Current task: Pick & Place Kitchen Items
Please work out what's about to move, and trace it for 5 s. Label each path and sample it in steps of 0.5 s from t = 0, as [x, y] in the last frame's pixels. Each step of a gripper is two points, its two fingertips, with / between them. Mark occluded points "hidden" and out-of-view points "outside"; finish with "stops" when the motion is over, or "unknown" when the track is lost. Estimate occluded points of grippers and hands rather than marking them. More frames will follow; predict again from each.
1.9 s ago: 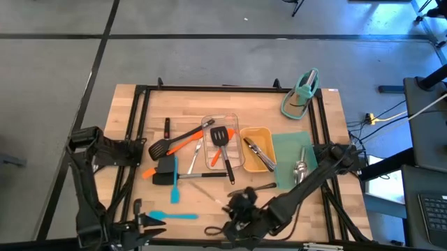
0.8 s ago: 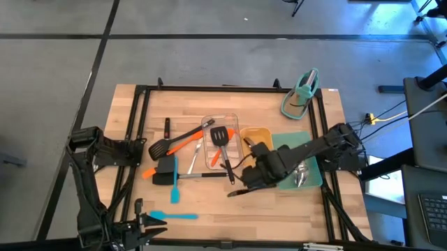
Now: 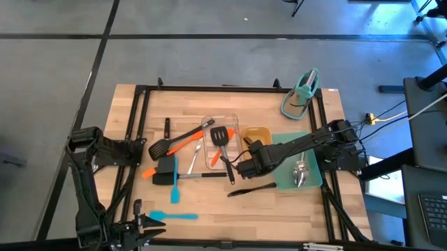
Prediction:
black table knife: [252, 190] [252, 190] [252, 190] [252, 190] hidden hidden [252, 190] [252, 190] [249, 195] [244, 204] [232, 203]
robot's left gripper: [166, 225]/[166, 229] [166, 224]/[166, 229] [166, 224]/[166, 228] [166, 224]/[166, 228] [173, 214]/[174, 219] [207, 215]/[208, 219] [241, 202]/[241, 206] [248, 193]/[248, 196] [242, 195]/[242, 197] [234, 206]/[234, 207] [225, 205]/[225, 205]
robot's right gripper: [263, 160]/[264, 160] [263, 162]/[264, 161] [260, 163]/[265, 159] [235, 170]/[240, 164] [224, 220]/[226, 210] [250, 231]/[252, 223] [246, 242]/[247, 233] [250, 246]/[250, 237] stops

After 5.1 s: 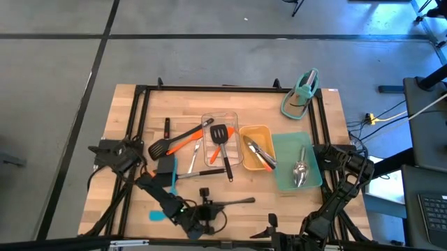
robot's left gripper: [224, 206]/[225, 208] [216, 217]/[216, 220] [212, 205]/[212, 208] [211, 208]/[211, 212] [216, 198]/[216, 202] [216, 199]/[216, 202] [218, 198]/[219, 201] [218, 198]/[219, 202] [219, 199]/[219, 202] [219, 201]/[220, 204] [224, 206]/[225, 209]
robot's right gripper: [250, 247]/[250, 238] [239, 235]/[240, 227] [230, 222]/[230, 214] [229, 217]/[229, 209] [231, 209]/[229, 201] [242, 201]/[241, 194] [242, 202]/[241, 194] [237, 209]/[236, 200] stops

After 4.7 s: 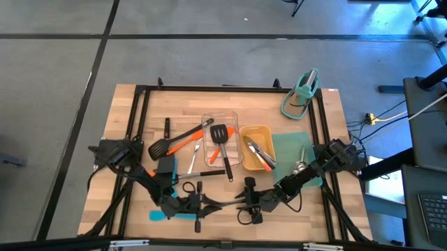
robot's left gripper: [222, 205]/[222, 208] [227, 207]/[227, 211] [228, 207]/[229, 212] [228, 205]/[228, 210] [227, 206]/[228, 211] [226, 206]/[227, 210] [226, 202]/[227, 206] [226, 202]/[227, 206] [227, 197]/[229, 207] stops

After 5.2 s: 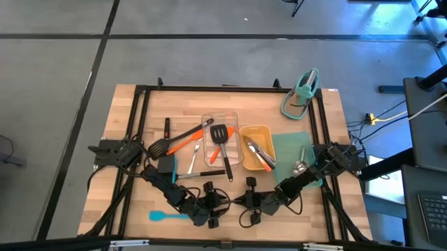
robot's left gripper: [227, 198]/[229, 208] [227, 198]/[229, 208] [227, 198]/[229, 208] [227, 198]/[229, 208] [227, 198]/[229, 208] [228, 198]/[229, 207] [229, 203]/[229, 203] [226, 205]/[226, 205] [226, 206]/[226, 206] [227, 207]/[227, 207] [230, 210]/[230, 210]

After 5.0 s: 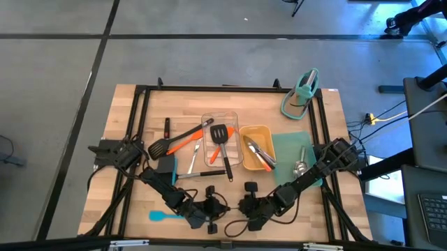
black table knife: [230, 208] [231, 209] [231, 210] [234, 206] [242, 195] [250, 184] [255, 168] [258, 154] stops
robot's left gripper: [230, 210]/[230, 210] [228, 208]/[228, 208] [230, 213]/[230, 215] [227, 211]/[227, 219] [213, 219]/[216, 228] [200, 222]/[204, 230] [198, 224]/[201, 233] [195, 227]/[198, 236] stops
robot's right gripper: [240, 210]/[240, 205] [241, 208]/[241, 206] [242, 209]/[242, 209] [237, 212]/[237, 211] [239, 205]/[239, 204] [250, 186]/[250, 185] [255, 165]/[255, 165] [260, 152]/[260, 151] [267, 152]/[267, 151] [260, 152]/[261, 151] [259, 154]/[260, 153]

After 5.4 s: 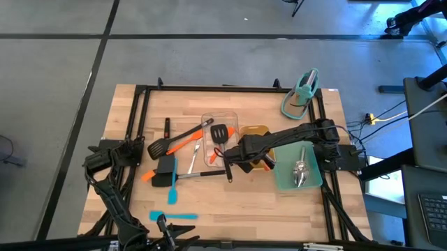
robot's left gripper: [195, 227]/[199, 236] [195, 227]/[199, 236] [195, 227]/[199, 236] [195, 227]/[199, 235] [199, 221]/[203, 229] [204, 214]/[208, 222] [208, 206]/[213, 214] [207, 231]/[208, 238] outside [188, 250]/outside [164, 249]/[164, 249]
robot's right gripper: [259, 156]/[262, 152] [248, 154]/[253, 147] [222, 183]/[224, 172] outside/[224, 247] outside outside/[235, 244] [246, 249]/[239, 240] outside/[242, 243] stops

